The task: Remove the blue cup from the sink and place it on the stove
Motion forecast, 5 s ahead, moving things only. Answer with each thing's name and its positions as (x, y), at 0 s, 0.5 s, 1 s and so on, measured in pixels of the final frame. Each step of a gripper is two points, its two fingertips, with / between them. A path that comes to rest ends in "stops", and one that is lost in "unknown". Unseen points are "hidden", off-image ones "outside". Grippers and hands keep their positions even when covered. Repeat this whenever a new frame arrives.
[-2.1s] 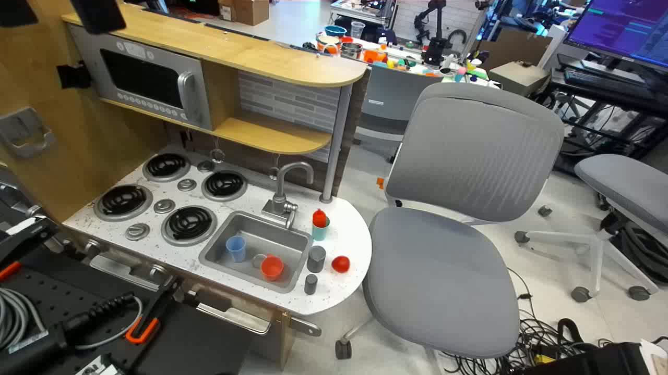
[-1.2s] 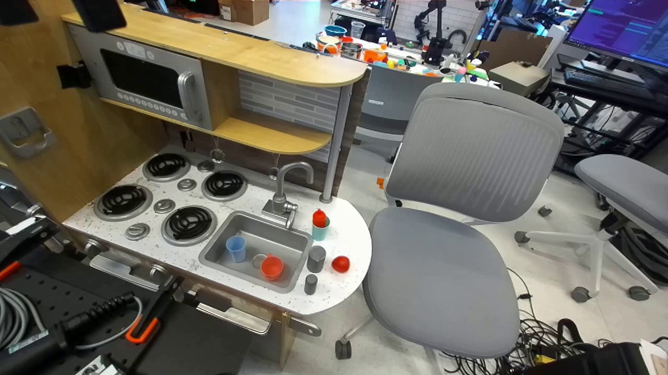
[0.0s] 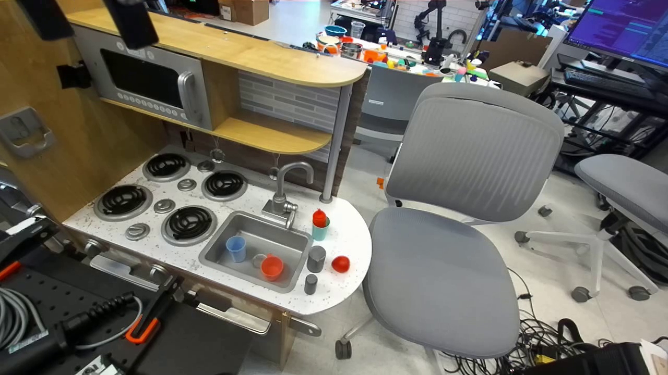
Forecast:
gripper: (141, 47)/(64, 39) (213, 131)/(156, 121) (249, 198)/(206, 190) (269, 221)/(231, 217) (271, 235)/(236, 233) (270, 243)/(238, 241) (271, 242)/(240, 239) (266, 244)/(235, 240) (266, 246)/(236, 243) (265, 251)/(238, 249) (255, 253)/(245, 253)

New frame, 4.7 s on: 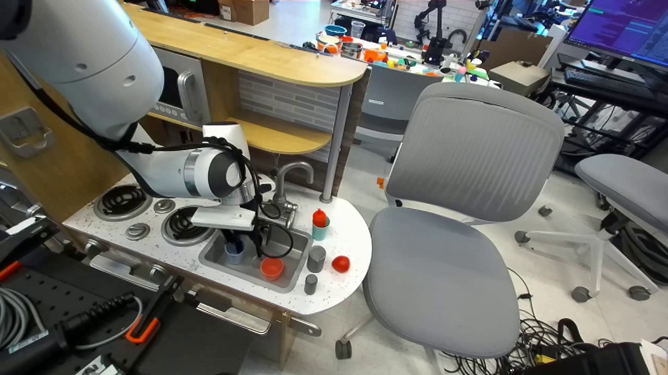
blue plastic cup: (235, 251) (237, 253) (227, 245) (206, 219) (190, 205) (195, 212) (204, 215) (207, 215) (204, 216) (196, 219) (188, 223)
gripper: (261, 253)/(242, 252) (249, 249)/(248, 249) (235, 242)/(234, 242) (217, 213)/(216, 213) (200, 199)/(199, 199) (198, 207)/(198, 207) (215, 210)/(214, 210) (216, 210)/(215, 209) (213, 211)/(212, 211) (207, 213)/(206, 213) (196, 219)/(195, 219)

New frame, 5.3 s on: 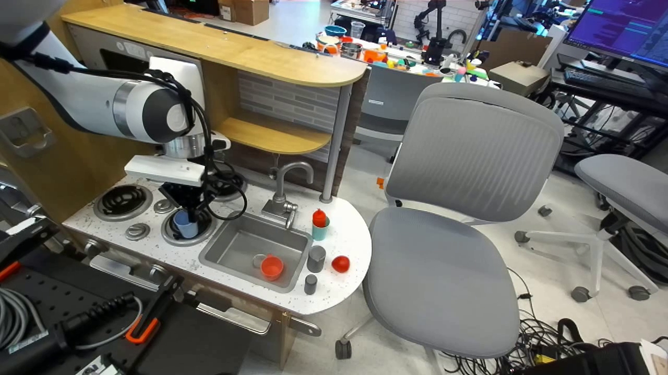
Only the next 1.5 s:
gripper: (195, 219)/(195, 219) (201, 221)/(187, 218) (214, 218)/(182, 202) (238, 230)/(200, 211)

